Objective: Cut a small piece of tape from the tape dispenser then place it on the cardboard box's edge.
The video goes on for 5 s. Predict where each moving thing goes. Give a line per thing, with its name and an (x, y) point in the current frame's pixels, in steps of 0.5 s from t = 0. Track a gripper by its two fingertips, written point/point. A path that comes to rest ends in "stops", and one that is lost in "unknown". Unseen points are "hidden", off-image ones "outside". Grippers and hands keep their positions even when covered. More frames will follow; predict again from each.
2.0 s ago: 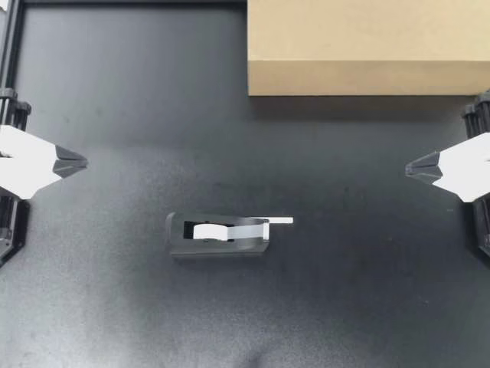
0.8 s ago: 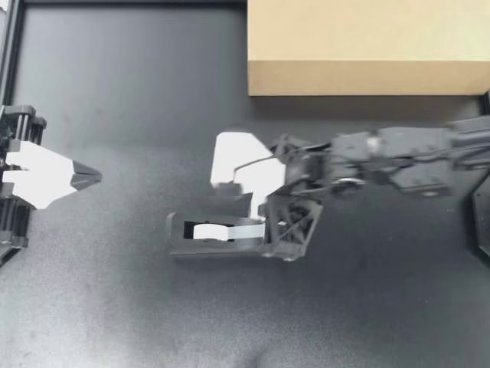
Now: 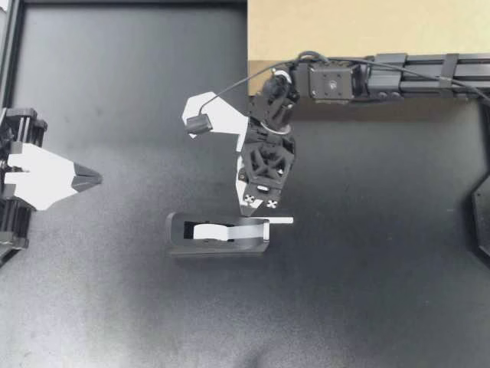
small piece of white tape: (255, 231) (255, 231) (255, 231) (255, 231) (255, 231) (254, 229) (273, 228) (282, 227) (283, 228) (283, 232) (268, 197)
robot's left gripper: (88, 181)/(88, 181) (92, 183)/(92, 184) (92, 183)/(92, 184) (92, 184)/(92, 184) (93, 184)/(93, 185) (93, 185)/(93, 185) (93, 184)/(93, 185) (93, 184)/(93, 185) (93, 185)/(93, 185) (94, 185)/(94, 185) (125, 188)/(125, 188)
robot's right gripper: (247, 214)/(247, 209) (249, 224)/(250, 210) (249, 230)/(251, 214) (250, 235)/(252, 219) (252, 235)/(252, 230) (247, 228)/(247, 227) (272, 225)/(272, 224) (279, 226)/(280, 225) (281, 229)/(281, 228) (280, 231)/(280, 230) (271, 194)/(271, 192)

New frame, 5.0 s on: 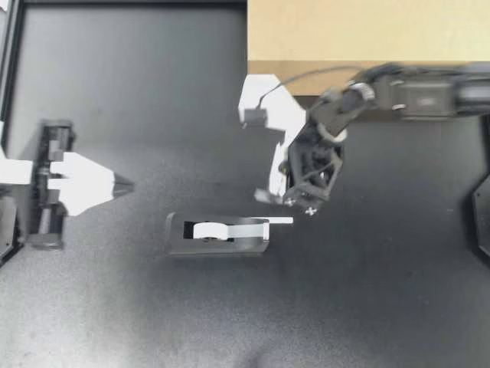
small piece of white tape: (268, 197) (243, 186) (228, 178) (217, 174) (217, 174) (222, 153) (236, 102) (250, 51) (250, 55) stops
robot's left gripper: (125, 188)/(125, 188) (169, 169)/(169, 192) (199, 160)/(200, 197) (201, 161)/(202, 192) (202, 176)/(202, 177) (208, 169)/(208, 169) (223, 54)/(223, 54) (236, 52)/(236, 51) (238, 59)/(238, 59) stops
robot's right gripper: (271, 194)/(271, 192) (250, 186)/(250, 184) (229, 174)/(229, 172) (225, 174)/(225, 172) (225, 174)/(225, 171) (235, 165)/(238, 130) (276, 79)/(286, 54) (275, 44)/(275, 43) (262, 53)/(262, 52) (262, 54)/(263, 53) (252, 49)/(253, 48)

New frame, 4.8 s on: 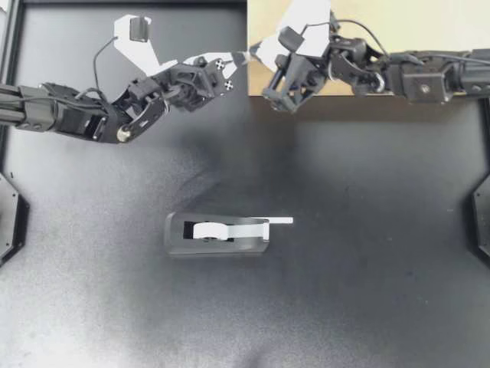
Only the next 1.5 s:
robot's left gripper: (237, 59)/(237, 59) (234, 59)/(236, 59) (219, 72)/(233, 72) (222, 110)/(231, 131)
robot's right gripper: (255, 50)/(256, 50) (252, 49)/(253, 48) (254, 34)/(255, 34) (258, 118)/(259, 116)

